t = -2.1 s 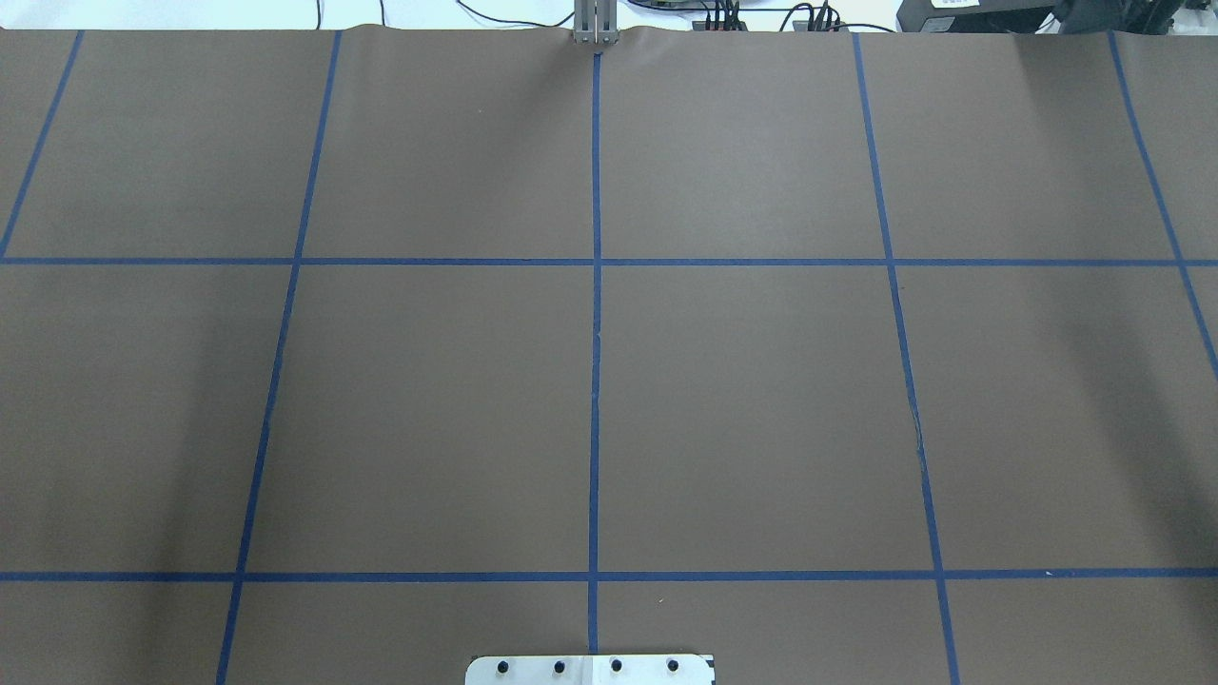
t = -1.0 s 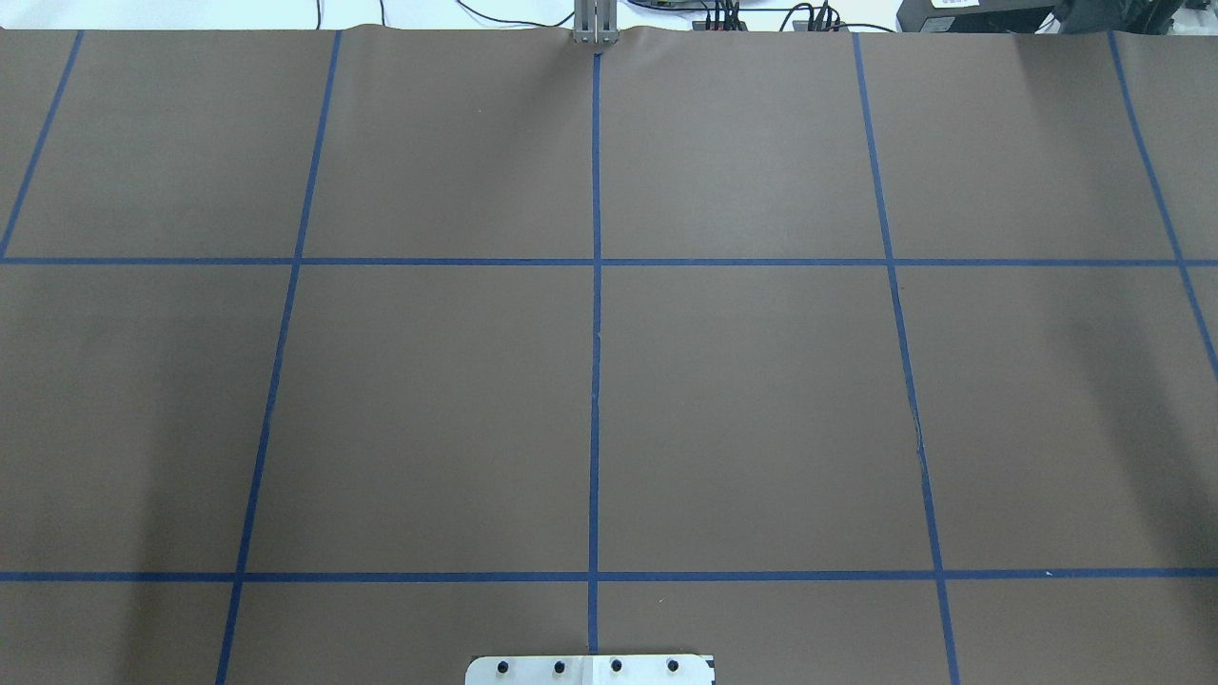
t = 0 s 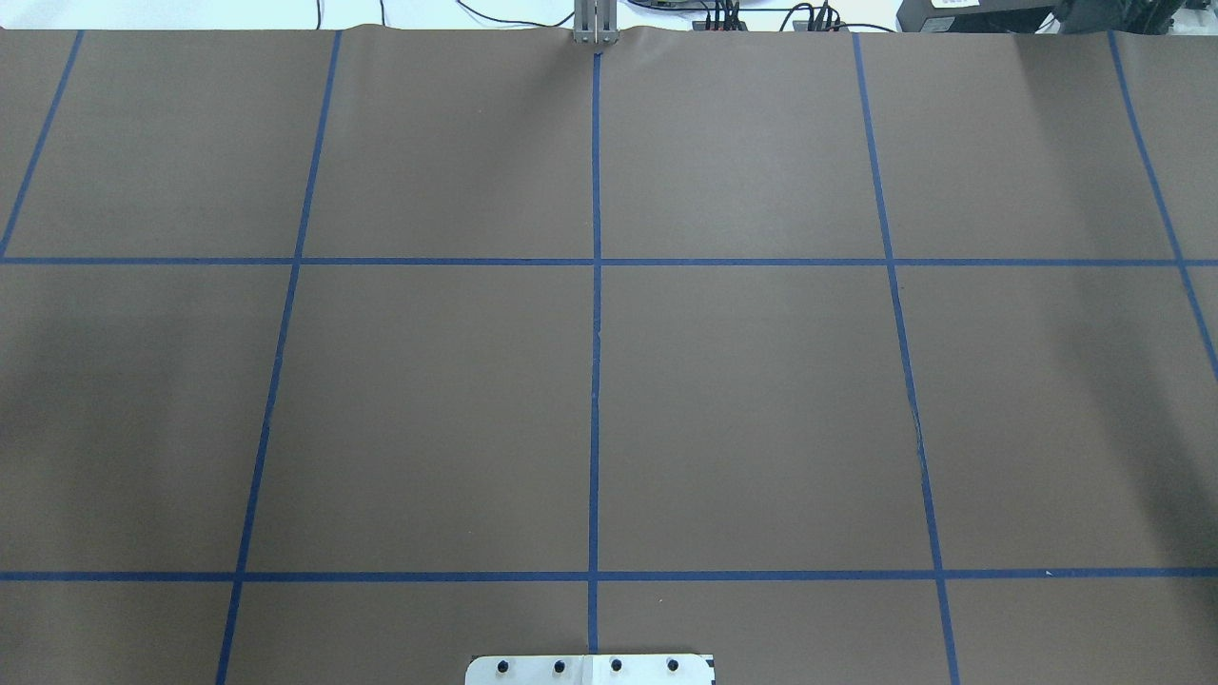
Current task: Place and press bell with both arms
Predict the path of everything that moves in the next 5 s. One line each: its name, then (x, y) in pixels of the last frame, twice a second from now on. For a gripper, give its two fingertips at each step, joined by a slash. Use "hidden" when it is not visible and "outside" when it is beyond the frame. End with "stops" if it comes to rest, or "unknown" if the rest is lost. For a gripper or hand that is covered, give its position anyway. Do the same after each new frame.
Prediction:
robot's left gripper: outside outside outside outside outside outside outside outside outside outside (10, 488)/(58, 478)

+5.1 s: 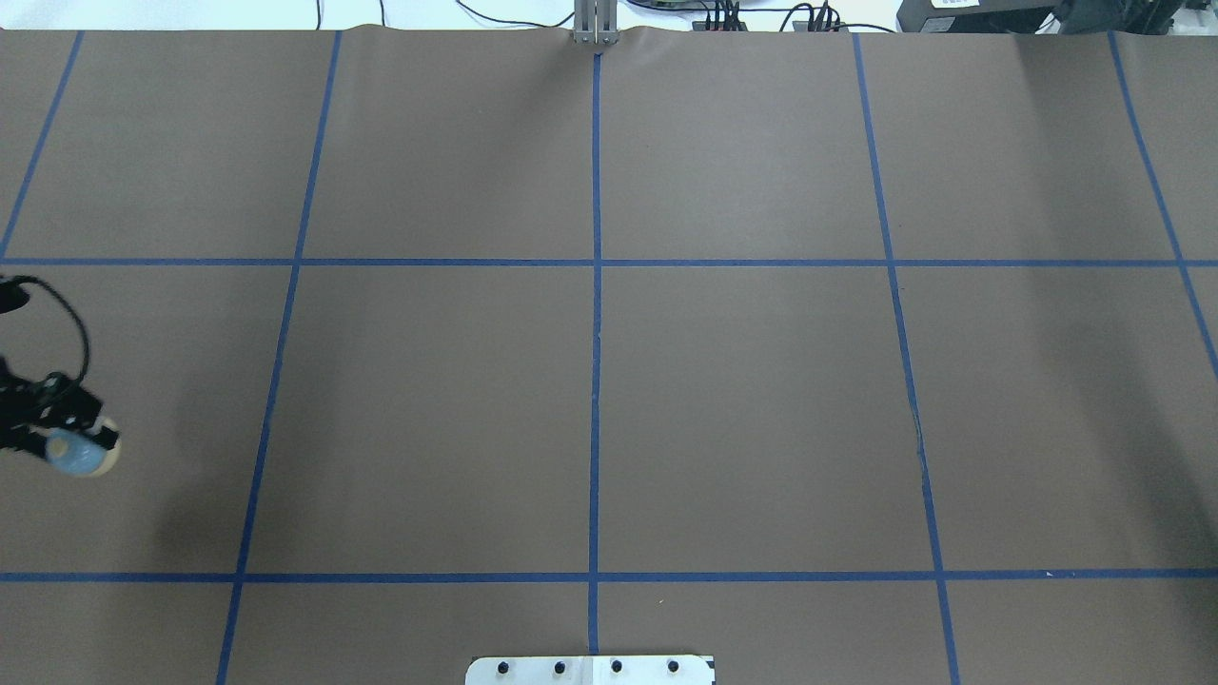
light blue bell: (82, 447) (366, 333) (527, 305) (580, 323) (587, 341) (593, 353) (598, 360) stops
robot's left gripper: (63, 457)/(111, 445) (355, 338)/(407, 324) (501, 314)/(553, 305) (557, 329)/(608, 325) (560, 345)/(609, 342) (567, 357)/(616, 354) (572, 365)/(622, 364) (564, 358)/(627, 357) (556, 322)/(628, 319) (394, 297)/(465, 291) (253, 305)/(321, 306)
robot's right gripper: outside (1211, 300)/outside (1205, 292)/outside (1203, 291)/outside (1199, 294)/outside (1197, 295)/outside (1198, 295)/outside (1195, 297)/outside (1085, 255)/(1152, 255) (864, 248)/(936, 256) (654, 305)/(707, 317)

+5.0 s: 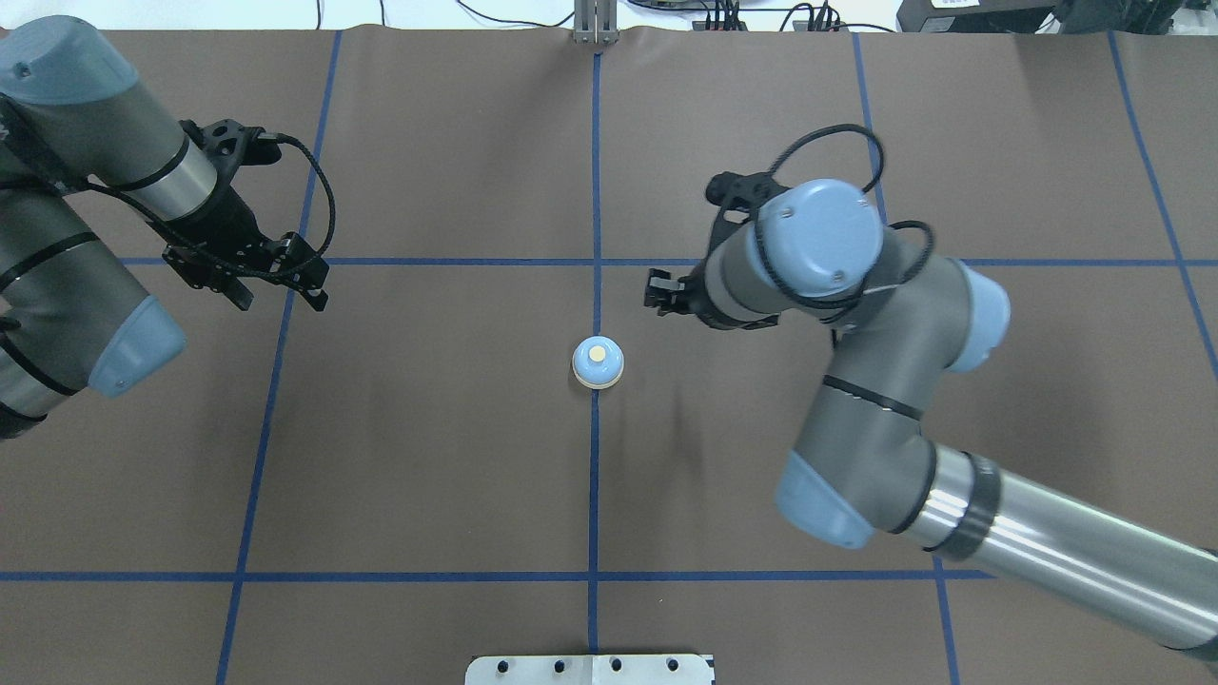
robot's left gripper: (257, 304)/(326, 306) (242, 308)/(310, 311) (242, 309)/(310, 312) (241, 309)/(309, 312) (240, 309)/(308, 312) (241, 309)/(309, 311) (223, 299)/(292, 301) (82, 279)/(146, 287) outside outside outside
robot's right gripper: (667, 303)/(724, 316) (608, 319)/(608, 319) (598, 337)/(598, 337) (599, 349)/(599, 349) (598, 359)/(598, 359) (641, 329)/(641, 329) (820, 296)/(820, 296) (1101, 251)/(1101, 251) outside outside outside

